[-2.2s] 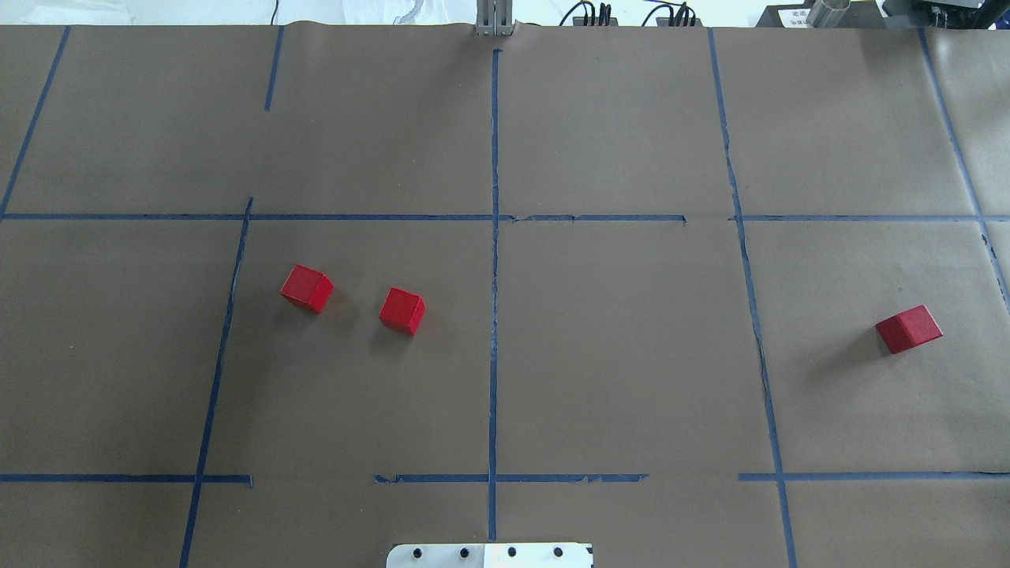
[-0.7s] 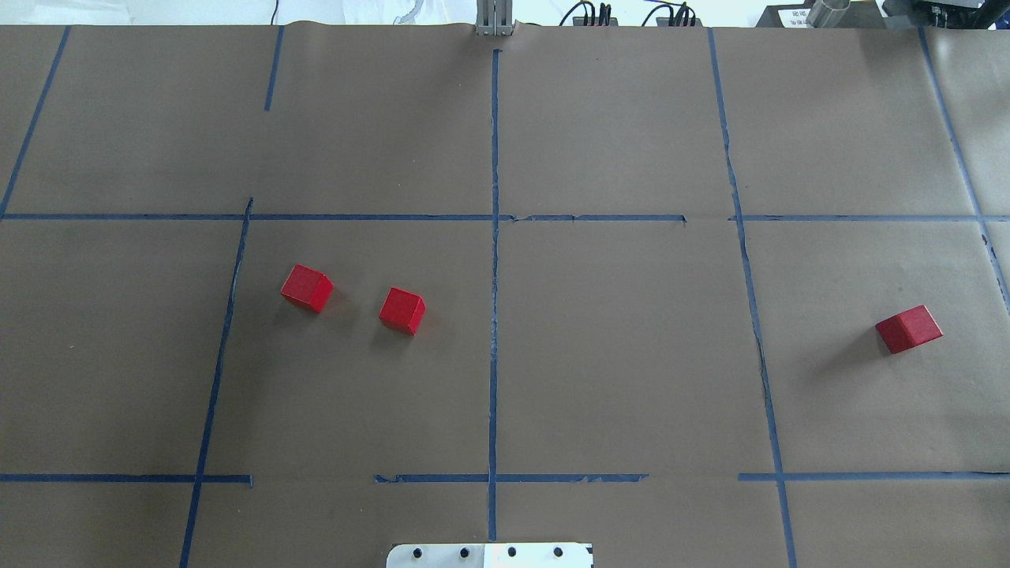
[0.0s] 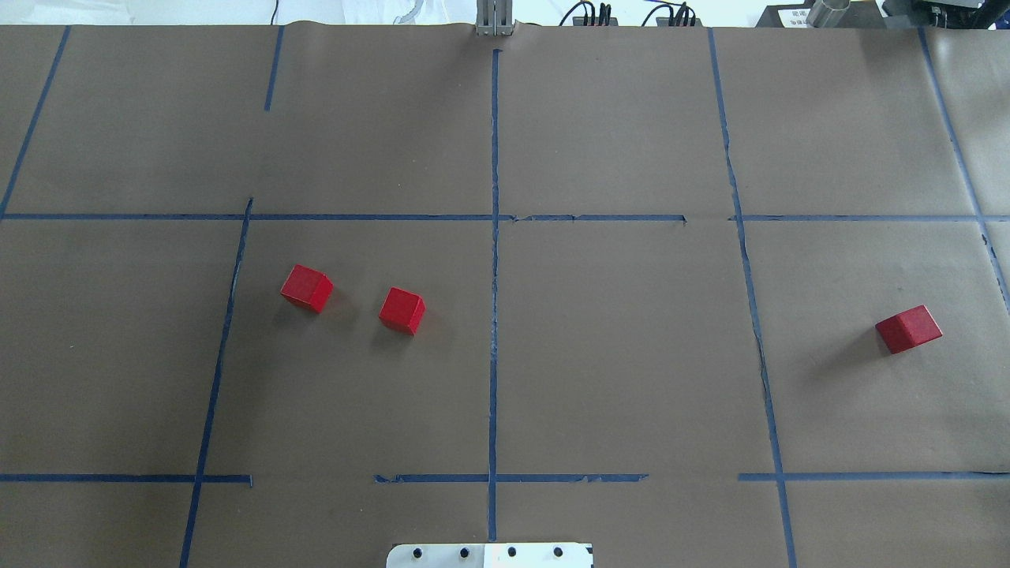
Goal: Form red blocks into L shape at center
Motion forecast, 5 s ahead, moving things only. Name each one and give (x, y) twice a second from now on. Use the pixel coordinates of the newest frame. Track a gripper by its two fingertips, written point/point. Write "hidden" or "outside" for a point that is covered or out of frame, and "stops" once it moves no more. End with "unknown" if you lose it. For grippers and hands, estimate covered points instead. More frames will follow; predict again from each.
red block: (909, 328) (909, 328) (909, 328) (909, 328) (909, 328) (909, 328) (893, 323) (812, 326) (699, 335) (587, 344) (534, 347)
robot's right gripper: outside outside (926, 314)/(980, 300) (899, 321)/(952, 304) (891, 334)/(943, 316) (891, 340)/(939, 320) (878, 328)/(910, 315) (819, 326)/(848, 318) (673, 332)/(706, 329) (556, 339)/(591, 340) (504, 339)/(539, 343)

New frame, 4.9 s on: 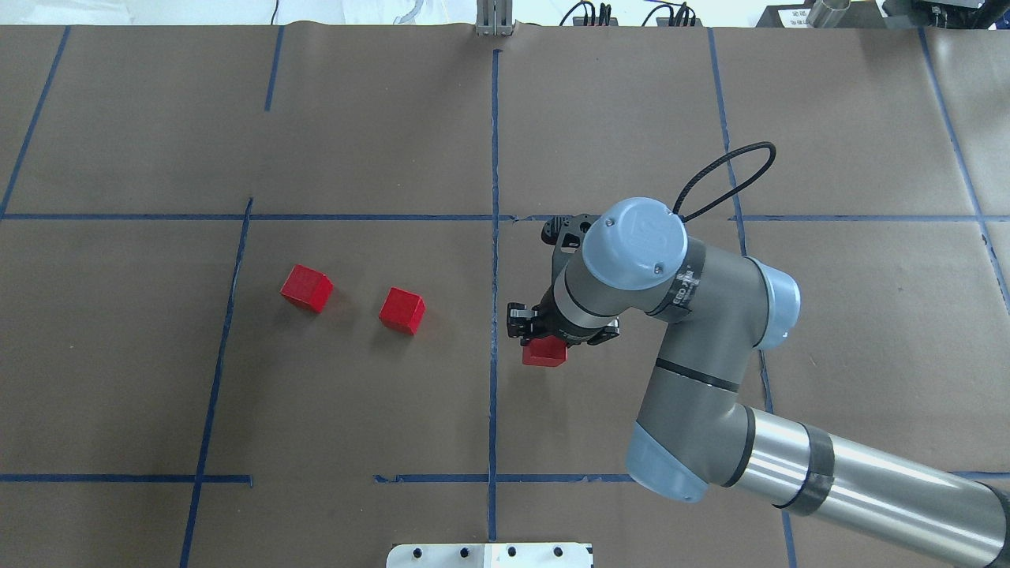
red block: (544, 347) (507, 347) (502, 357) (500, 363) stops
robot's left gripper: outside outside outside outside outside outside outside outside outside outside/(3, 262) (129, 242)/(174, 250)
robot's right gripper: (512, 340)/(547, 344) (493, 341)/(528, 345) (487, 352)/(522, 355) (486, 357)/(520, 360) (484, 360)/(518, 363) (482, 362)/(517, 365) (482, 364)/(518, 366) (467, 360)/(527, 364) (483, 333)/(546, 339) (548, 308)/(614, 313) (636, 286)/(701, 285)

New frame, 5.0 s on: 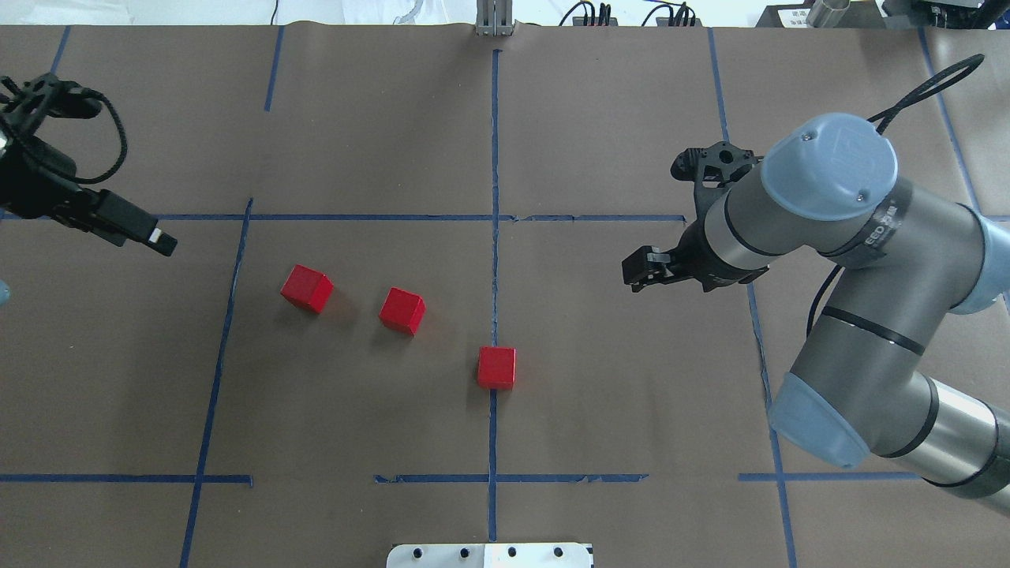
red block: (402, 311) (402, 311) (402, 311) (402, 311) (402, 311) (399, 309) (421, 294) (444, 299) (467, 315) (490, 331) (492, 334)
robot's left gripper: (137, 242)/(182, 250) (280, 273)/(334, 281) (347, 294)/(402, 305) (367, 302)/(421, 318) (384, 301)/(436, 318) (387, 299)/(420, 311) (401, 284)/(434, 290) (445, 299)/(480, 298) (470, 318)/(504, 316) (473, 330)/(507, 329) (476, 334)/(509, 333)
robot's right gripper: (640, 286)/(704, 285) (695, 283)/(759, 278) (722, 290)/(783, 285) (724, 291)/(785, 285) (725, 291)/(785, 285) (725, 291)/(786, 285) (725, 291)/(786, 285) (731, 293)/(791, 287) (739, 298)/(800, 292) stops

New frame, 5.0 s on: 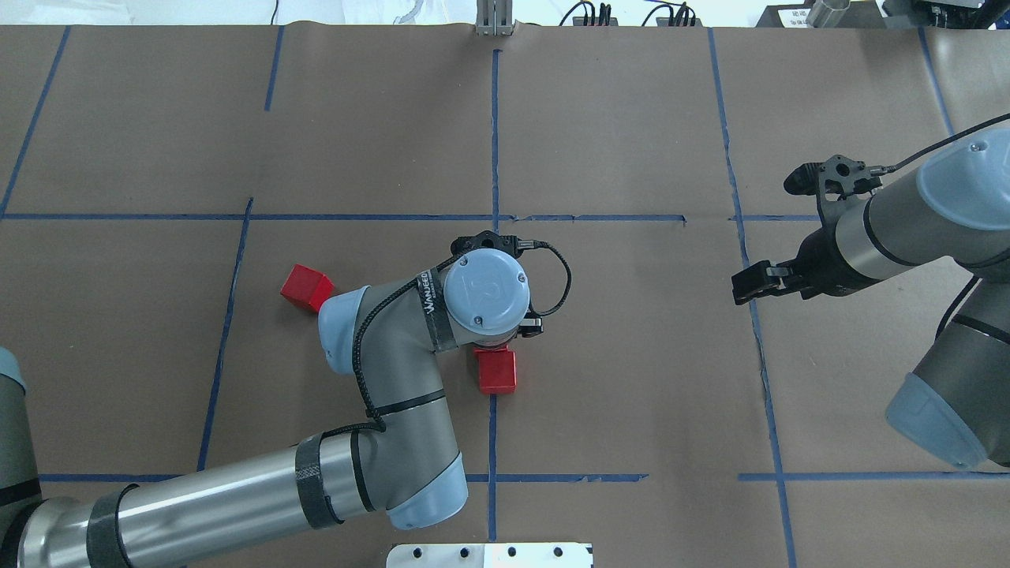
robot's left gripper: (476, 334)/(510, 333) (477, 336)/(511, 335) (478, 338)/(511, 337) (479, 339)/(512, 338) (479, 338)/(515, 338) (472, 329)/(530, 330) (427, 291)/(488, 293) (328, 255)/(387, 269) (276, 254)/(330, 272) (274, 265)/(327, 282) (276, 273)/(328, 290)
robot's right gripper: (739, 298)/(800, 293) (738, 298)/(799, 293) (737, 298)/(798, 293) (736, 298)/(797, 293) (736, 297)/(797, 292) (735, 297)/(796, 291) (741, 289)/(802, 285) (751, 282)/(813, 279) stops

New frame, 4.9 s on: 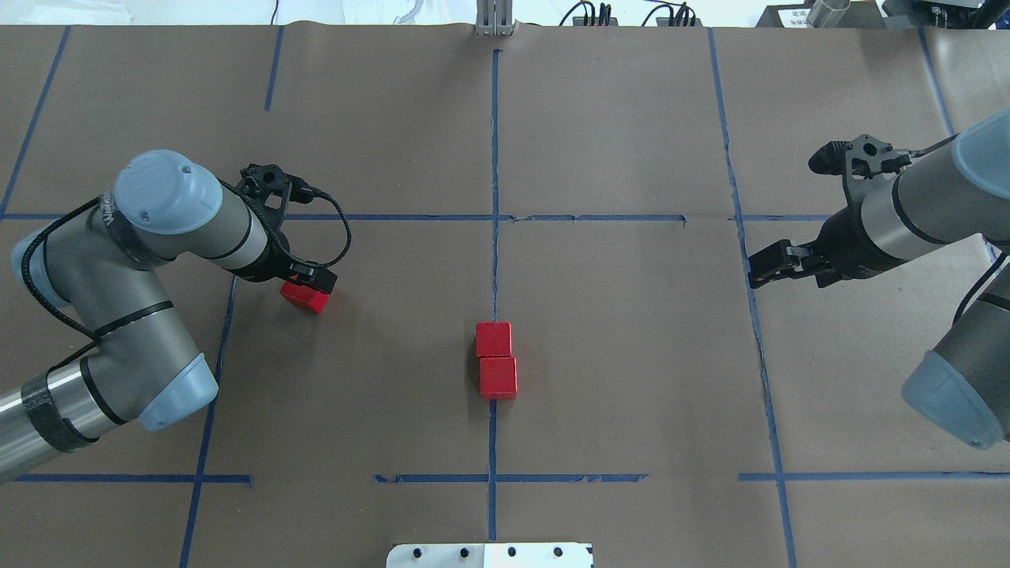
red block: (306, 289) (306, 289) (313, 286) (335, 277) (348, 280) (373, 305) (402, 330) (410, 324) (427, 323) (452, 333) (454, 334)
robot's left gripper: (275, 271)/(327, 288) (279, 277)/(330, 294) (290, 289)/(330, 303) (321, 291)/(352, 297) (345, 290)/(380, 285) (376, 337)/(404, 312) (403, 351)/(417, 318) (421, 338)/(423, 303) (449, 334)/(448, 300) (462, 349)/(461, 315) (465, 353)/(464, 318)

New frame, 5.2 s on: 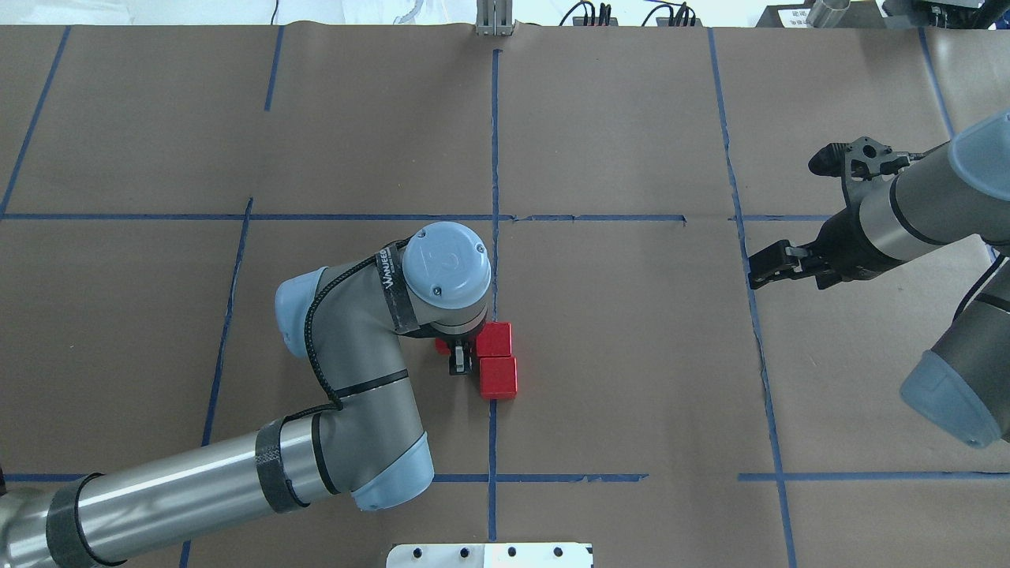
robot's left gripper: (464, 353)/(463, 319) (465, 353)/(464, 319) (467, 355)/(466, 321) (470, 360)/(469, 326) (470, 361)/(470, 327) (473, 370)/(473, 313) (475, 370)/(476, 310) (454, 366)/(459, 303) (414, 349)/(434, 286) (336, 334)/(382, 282) (241, 292)/(306, 263)
robot's right gripper: (754, 283)/(816, 282) (753, 283)/(815, 282) (753, 283)/(815, 282) (753, 283)/(816, 283) (753, 283)/(816, 283) (753, 283)/(816, 283) (753, 283)/(815, 282) (753, 282)/(816, 282) (771, 268)/(834, 270) (825, 229)/(889, 234) (888, 210)/(952, 215)

